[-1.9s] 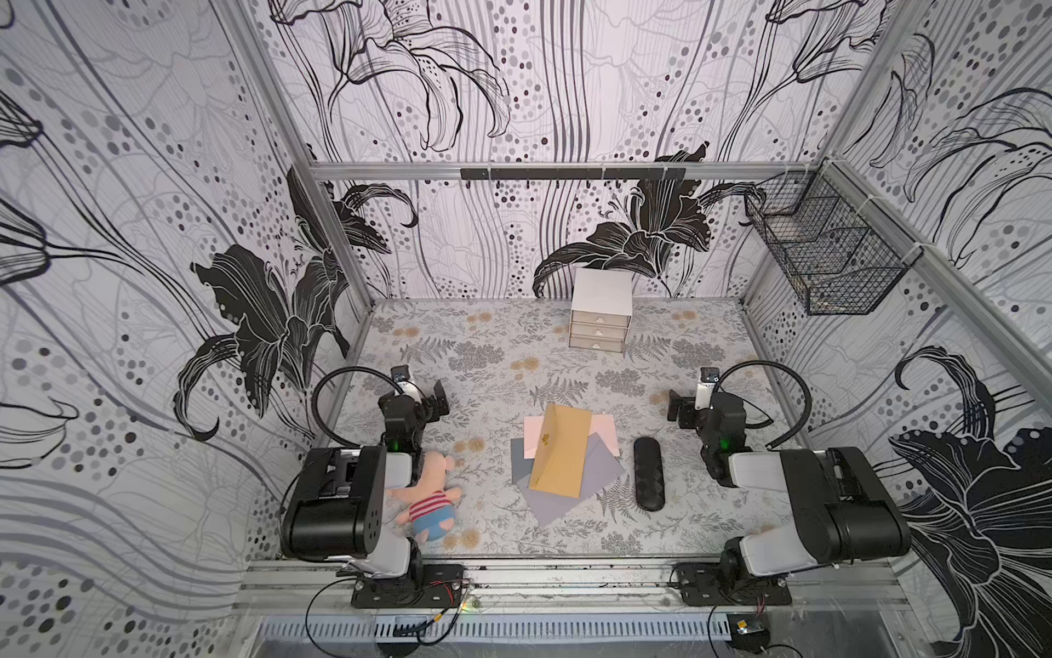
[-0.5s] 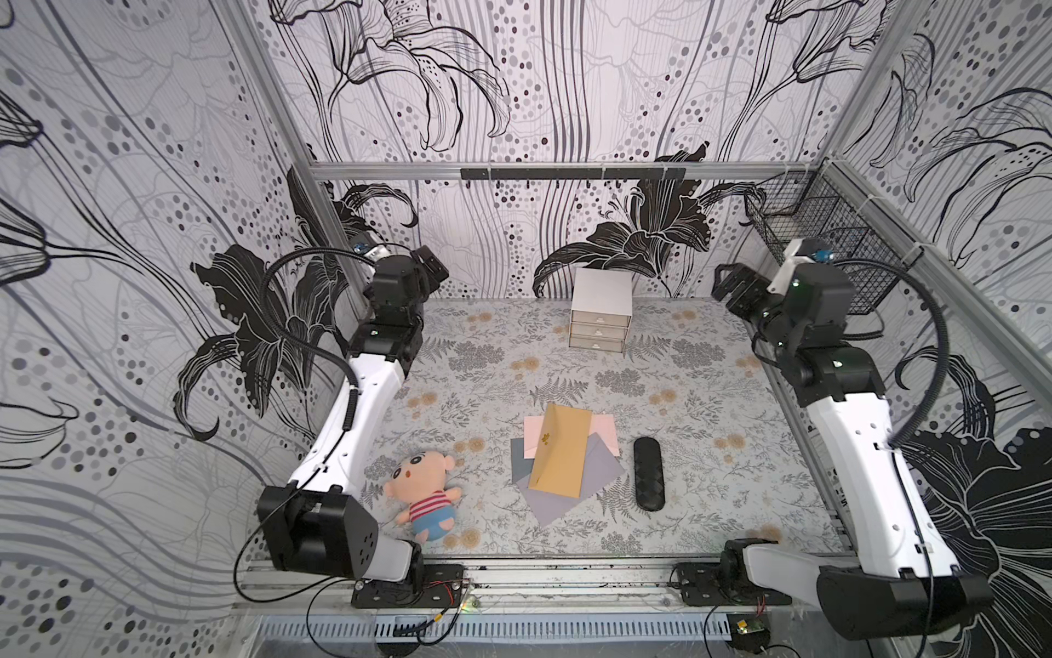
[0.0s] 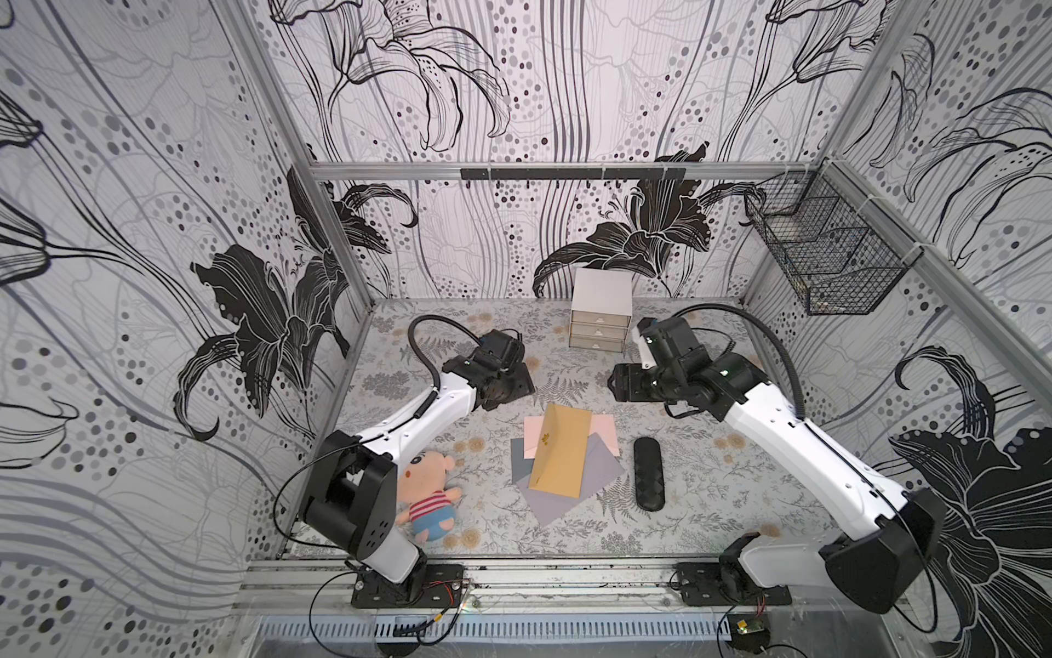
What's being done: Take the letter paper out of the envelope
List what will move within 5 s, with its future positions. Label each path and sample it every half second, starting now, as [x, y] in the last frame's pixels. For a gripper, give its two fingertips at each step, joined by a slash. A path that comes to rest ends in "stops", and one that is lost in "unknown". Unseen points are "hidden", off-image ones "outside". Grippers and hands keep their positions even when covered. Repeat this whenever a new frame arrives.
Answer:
tan envelope: [561, 451] [561, 451] [561, 451] [556, 447] [559, 418] [574, 419] [574, 413] [579, 408] [570, 401] [569, 388] [569, 298]
white letter paper with blue border: hidden hidden hidden [549, 449] [556, 418] [572, 415] [574, 408] [577, 403] [569, 396] [567, 382] [572, 298]
robot's left gripper: [503, 395]/[528, 384] [545, 440]/[572, 438] [536, 439]/[552, 439] [536, 434]/[536, 434] [551, 392]/[552, 392] [562, 391]/[563, 391] [556, 382]/[557, 382] [559, 374]/[560, 374] [551, 369]/[551, 369] [502, 349]/[523, 344] [531, 338]/[548, 317]
robot's right gripper: [610, 384]/[643, 384] [591, 412]/[617, 411] [608, 408]/[630, 412] [605, 405]/[626, 411] [593, 355]/[615, 363] [589, 338]/[600, 344] [599, 342]/[604, 346] [592, 360]/[596, 364] [586, 375]/[587, 377] [587, 368]/[588, 368] [594, 300]/[594, 301]

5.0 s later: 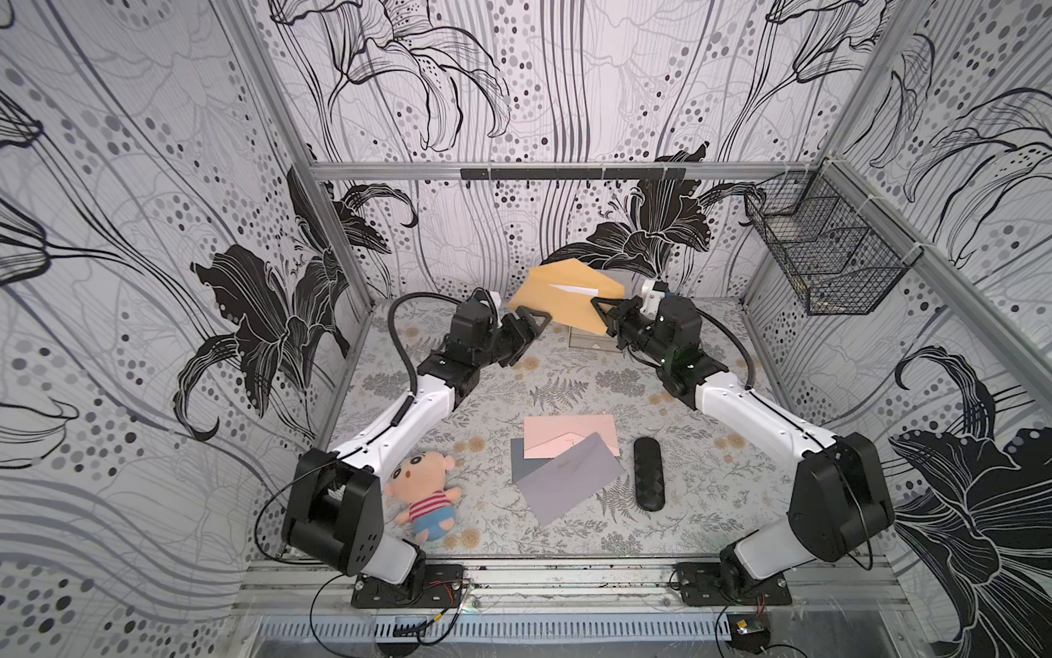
tan envelope: [569, 298] [570, 294] [563, 291] [557, 316] [566, 352] [570, 349] [567, 343] [566, 338] [569, 334] stops
white letter paper with blue border: [572, 298] [572, 294] [565, 291] [557, 314] [565, 348] [570, 346] [569, 339] [567, 333] stops
robot's left gripper: [531, 338]/[548, 317] [570, 310]/[575, 300] [559, 289]/[559, 288] [556, 330]/[557, 330] [565, 365]/[565, 365] [566, 358]/[566, 357] [566, 349]/[566, 349] [563, 343]/[564, 343] [564, 339]/[565, 339] [559, 346]/[564, 337] [575, 324]/[585, 315]
robot's right gripper: [594, 300]/[594, 301] [589, 299]/[589, 299] [593, 312]/[597, 332] [593, 329]/[608, 333] [566, 355]/[576, 358] [581, 340]/[588, 345] [585, 340]/[590, 347] [591, 350]/[597, 362] [582, 346]/[584, 356] [586, 352]/[586, 353] [577, 348]/[578, 348]

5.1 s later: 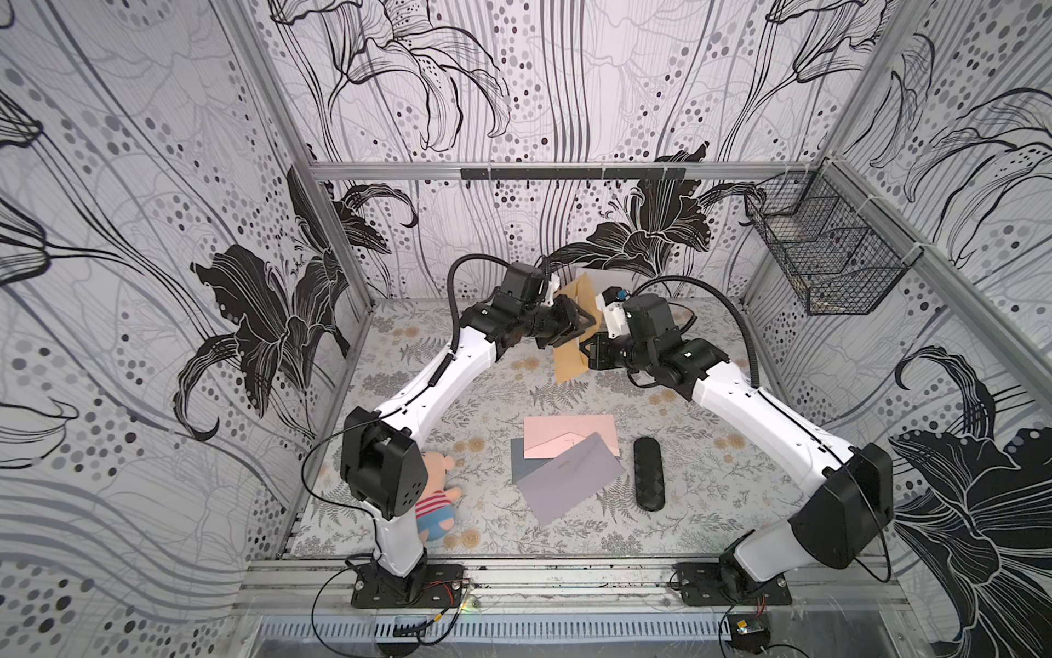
tan envelope: [574, 329] [570, 322] [570, 324] [571, 325] [571, 327] [566, 344] [579, 352] [626, 370] [696, 437] [722, 465] [725, 469]
white letter paper with blue border: [574, 329] [570, 327] [570, 327] [570, 328] [570, 330] [570, 332] [572, 314] [553, 302] [554, 320] [557, 325] [559, 329]
robot's left gripper: [581, 328]/[591, 320] [566, 332]/[578, 323] [558, 338]/[572, 329] [566, 333]/[570, 330] [569, 330]/[570, 329] [573, 326]/[574, 325] [576, 298]/[577, 297] [552, 304]/[553, 303] [557, 328]/[558, 327] stops
robot's right gripper: [580, 347]/[581, 347] [581, 344]/[582, 344] [580, 345]/[581, 345] [578, 347]/[579, 347] [580, 348]/[581, 347] [581, 360]/[582, 359] [587, 364]/[588, 364] [642, 380]/[643, 380] [708, 450]/[708, 451] [716, 489]/[717, 499] [713, 486]/[719, 516]

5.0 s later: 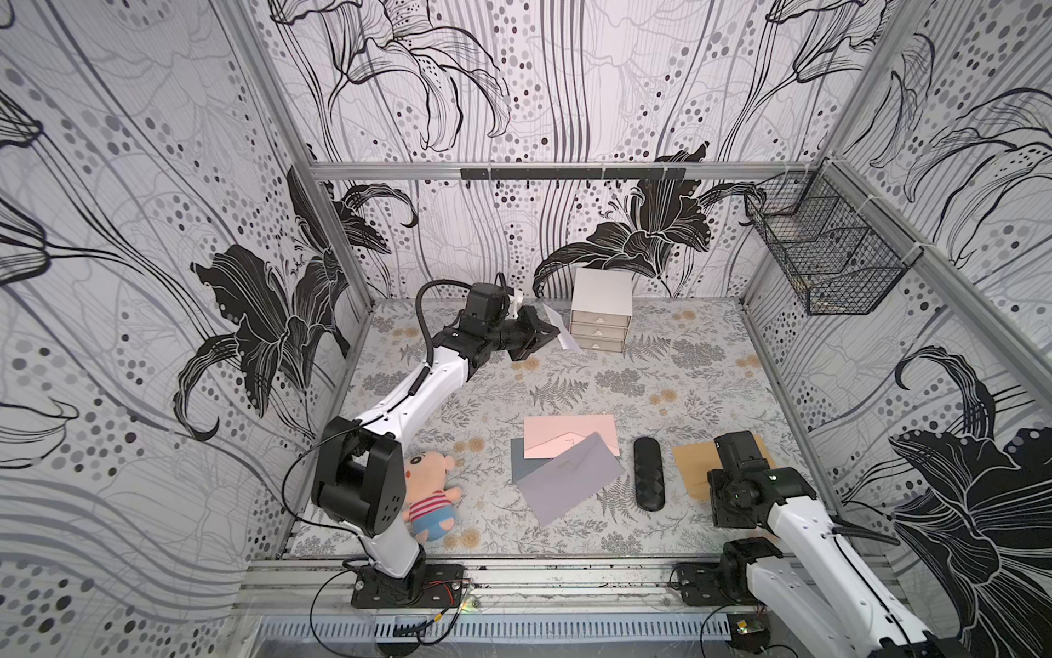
white letter paper with blue border: [559, 329] [568, 323] [580, 318] [587, 321] [587, 319] [587, 319] [587, 319] [588, 321] [589, 319] stops
robot's left gripper: [558, 332]/[558, 331] [562, 323]/[562, 322] [571, 318]/[571, 317] [579, 321]/[579, 320] [580, 320]/[580, 319] [580, 322]/[581, 321] stops
robot's right gripper: [713, 489]/[717, 518] [699, 396]/[714, 426] [616, 325]/[622, 346] [604, 328]/[608, 348] [604, 335]/[608, 356] [601, 334]/[604, 350] [602, 327]/[604, 340] [602, 324]/[603, 337] [602, 329]/[603, 339] [602, 324]/[603, 332] [603, 323]/[603, 324]

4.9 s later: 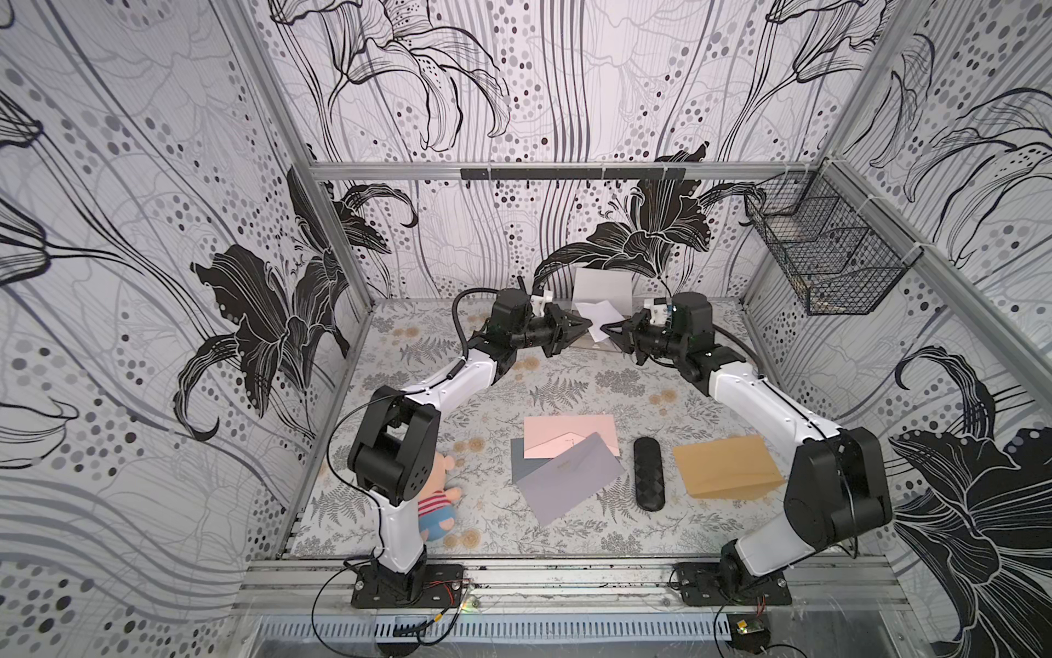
white letter paper with blue border: [600, 319] [577, 313] [556, 349] [547, 353] [539, 356] [523, 363] [494, 372] [465, 382] [444, 390] [436, 394] [427, 398]
robot's left gripper: [587, 325]/[589, 321] [555, 328]/[562, 308] [531, 345]/[540, 318] [535, 356]/[543, 336] [539, 348]/[539, 347] [539, 344]/[539, 343] [511, 330]/[511, 330] [461, 350]/[462, 350] [431, 368]/[436, 367] [421, 396]/[430, 393] [399, 403]/[409, 400]
robot's right gripper: [602, 327]/[602, 328] [581, 329]/[582, 329] [572, 350]/[573, 350] [561, 357]/[561, 356] [557, 360]/[557, 359] [559, 375]/[563, 362] [568, 383]/[591, 359] [572, 388]/[596, 376] [568, 387]/[591, 376] stops

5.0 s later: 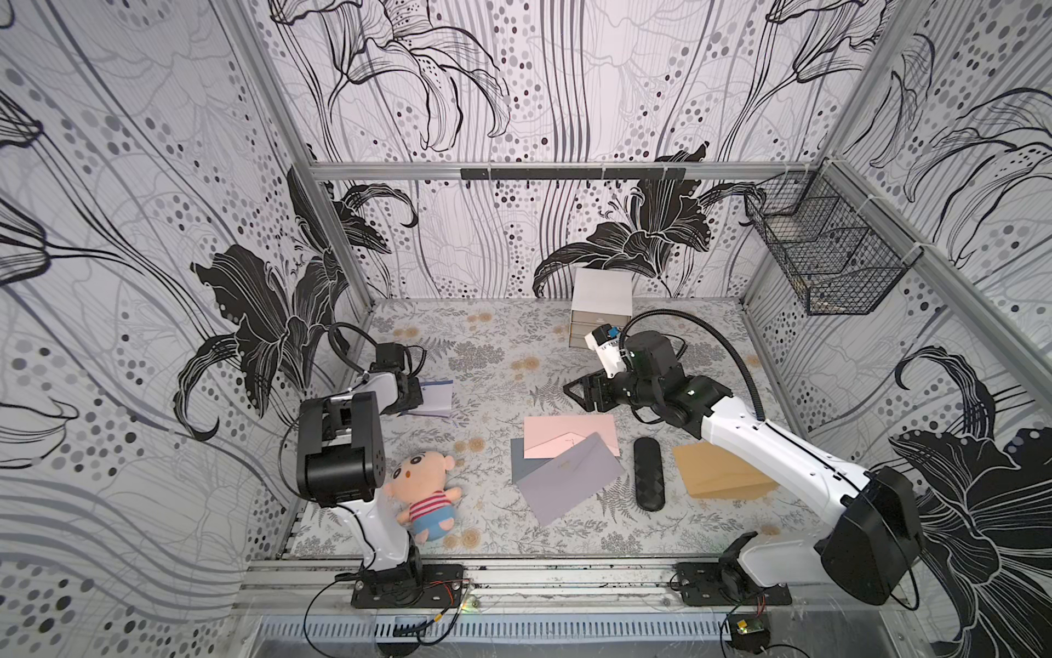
lavender-grey envelope: [569, 479] [569, 479] [569, 479] [569, 479] [569, 479] [564, 474] [560, 460] [555, 426] [548, 407] [551, 402] [556, 403]
robot's left gripper: [399, 403]/[409, 400] [391, 397]/[407, 393] [442, 354]/[459, 351] [567, 436]/[588, 448] [561, 458]/[586, 478] [561, 462]/[568, 469] [556, 448]/[556, 448] [541, 393]/[541, 393] [528, 383]/[528, 384] [532, 379]/[533, 380] [536, 381]/[536, 381]
robot's right gripper: [564, 390]/[585, 381] [565, 389]/[586, 381] [577, 399]/[600, 395] [628, 423]/[650, 432] [630, 430]/[651, 444] [629, 428]/[648, 442] [626, 425]/[643, 436] [600, 381]/[617, 383] [581, 356]/[591, 354] [578, 355]/[588, 344] [571, 367]/[576, 349]

